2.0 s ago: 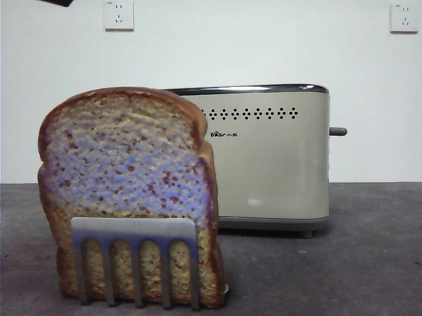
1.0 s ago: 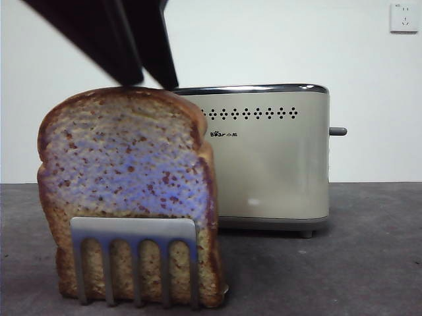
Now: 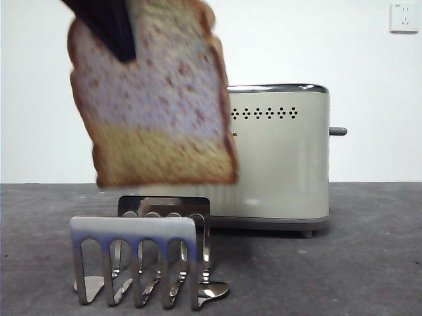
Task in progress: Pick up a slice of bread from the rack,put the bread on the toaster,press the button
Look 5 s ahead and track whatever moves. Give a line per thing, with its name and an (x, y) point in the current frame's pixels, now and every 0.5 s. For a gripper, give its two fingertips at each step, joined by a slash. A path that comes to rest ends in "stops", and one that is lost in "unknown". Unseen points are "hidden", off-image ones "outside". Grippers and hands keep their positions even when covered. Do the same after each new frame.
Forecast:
slice of bread: (154, 91) (198, 25) (214, 17) (221, 37) (226, 65) (230, 93) (229, 100) (230, 100) (230, 100) (230, 106) (230, 125)
gray toaster lever: (338, 132) (338, 132) (338, 132) (338, 132) (338, 132) (338, 132) (338, 132) (338, 132) (338, 132) (338, 138) (338, 156)
left gripper: (128, 59)/(137, 57) outside outside (212, 24)/(214, 25) (213, 49)/(216, 50) (220, 79)/(222, 78) (224, 68)/(223, 69) outside outside outside outside
right gripper: outside outside outside outside outside outside outside (371, 51)/(374, 55) (334, 98)/(336, 102) (337, 125)/(339, 128) (337, 146)/(339, 149)

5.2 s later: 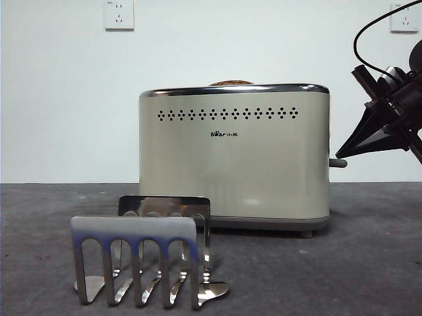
slice of bread: (230, 133) (230, 136) (230, 137) (230, 137) (230, 127) (230, 108) stops
gray toaster lever: (338, 163) (338, 172) (338, 174) (338, 174) (338, 157) (339, 139) stops
right gripper: (336, 155)/(338, 158) (331, 163)/(334, 167) (331, 165)/(334, 168) (333, 165)/(336, 169) (340, 150)/(343, 153) (353, 67)/(356, 70) outside outside outside outside outside

